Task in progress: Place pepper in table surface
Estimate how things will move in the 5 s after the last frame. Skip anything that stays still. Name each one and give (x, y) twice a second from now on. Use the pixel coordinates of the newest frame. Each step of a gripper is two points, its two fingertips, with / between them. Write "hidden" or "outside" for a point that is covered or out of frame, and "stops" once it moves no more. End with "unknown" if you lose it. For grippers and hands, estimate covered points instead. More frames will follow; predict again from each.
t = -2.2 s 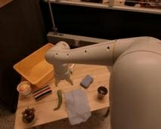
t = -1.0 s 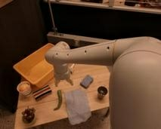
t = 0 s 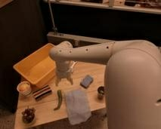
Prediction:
green pepper: (59, 100) (59, 100) (59, 100) (59, 100) (59, 100) (59, 101) (59, 100) (58, 95) (61, 84) (66, 78) (80, 79)
robot's right gripper: (56, 84)/(72, 82) (55, 86)/(70, 84) (53, 91)/(67, 89) (52, 93)/(65, 90) (51, 94)/(64, 91) (53, 94)/(63, 92) (57, 93)/(58, 93) (58, 88)/(59, 88) (61, 77)/(62, 76) (65, 70)/(66, 70) (79, 71)/(80, 71)

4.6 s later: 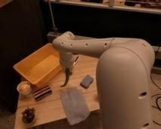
green pepper: (67, 78) (83, 79) (93, 84) (95, 92) (95, 96) (94, 96) stops
metal cup: hidden (102, 92) (102, 92) (102, 95) (101, 104) hidden hidden hidden hidden hidden hidden
robot's right gripper: (67, 70)/(68, 70) (82, 71)/(83, 71) (94, 76)/(95, 76) (96, 86)/(99, 87) (91, 88)/(104, 90) (89, 87)/(104, 92) stops

